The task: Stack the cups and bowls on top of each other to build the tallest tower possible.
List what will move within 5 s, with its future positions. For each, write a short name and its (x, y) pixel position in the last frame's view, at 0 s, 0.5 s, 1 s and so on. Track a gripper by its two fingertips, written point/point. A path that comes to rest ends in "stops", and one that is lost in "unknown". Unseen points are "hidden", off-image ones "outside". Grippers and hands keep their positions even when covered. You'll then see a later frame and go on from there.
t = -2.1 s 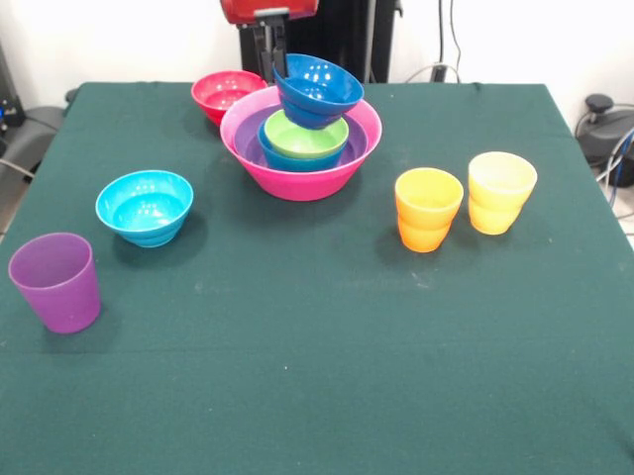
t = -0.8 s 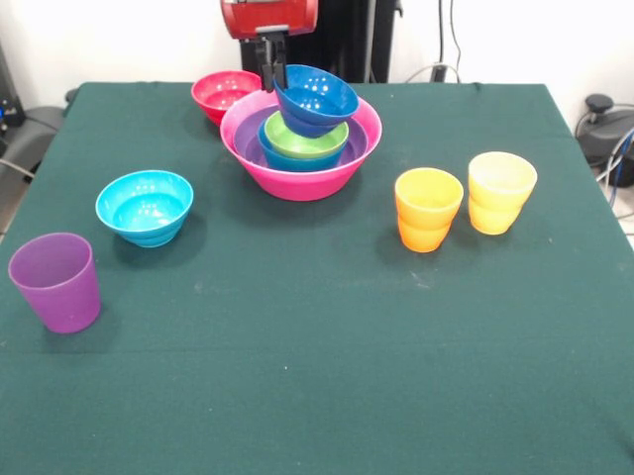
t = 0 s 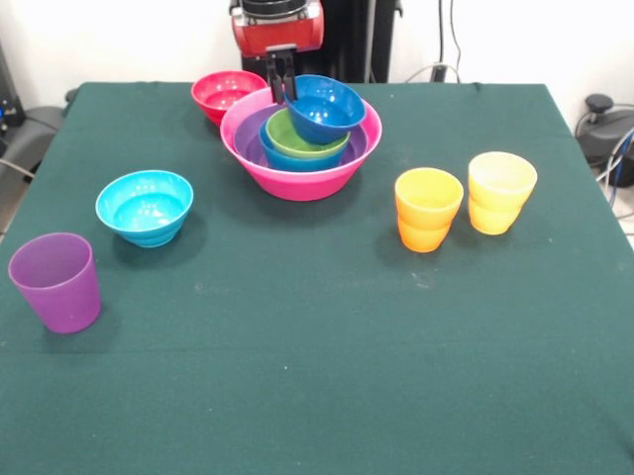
dark blue bowl: (324, 109) (324, 111) (321, 112) (308, 126) stops
gripper: (289, 102)/(289, 102) (290, 104)/(290, 104) (290, 103)/(287, 103) (302, 101)/(270, 105) (300, 99)/(268, 103) (300, 99)/(268, 102) (284, 93)/(251, 95) (266, 87)/(232, 88) (253, 80)/(219, 81) (245, 75)/(212, 75) (246, 74)/(214, 75)

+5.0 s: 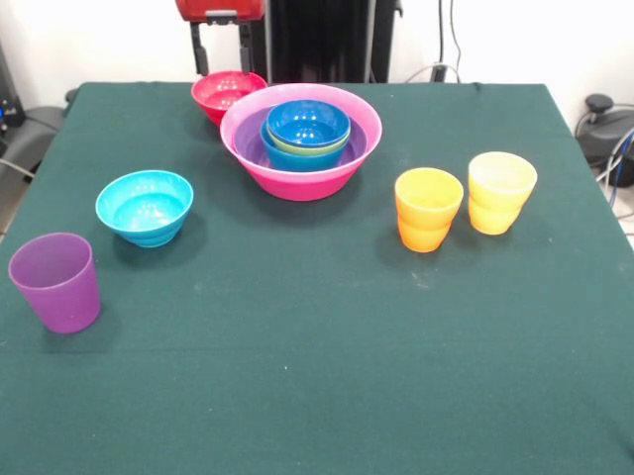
gripper: (246, 74)/(214, 75) (230, 72)/(199, 74) (219, 74)/(189, 75) (234, 78)/(204, 81) (254, 82)/(224, 86) (248, 83)/(219, 87) (233, 78)/(203, 82) (225, 76)/(194, 80) (225, 77)/(194, 81) (235, 82)/(205, 87) (244, 88)/(215, 94)

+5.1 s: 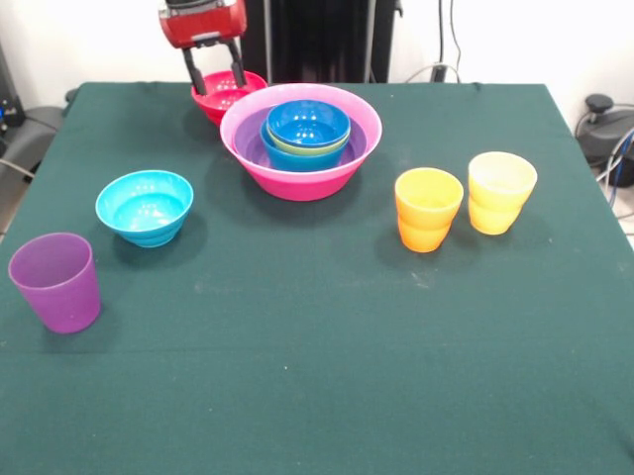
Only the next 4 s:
gripper: (242, 88)/(213, 94) (224, 77)/(196, 83) (218, 72)/(189, 77) (215, 74)/(186, 78) (200, 84)/(171, 88) (178, 91)/(148, 93) (174, 91)/(144, 93) (176, 90)/(147, 91) (183, 90)/(154, 91)

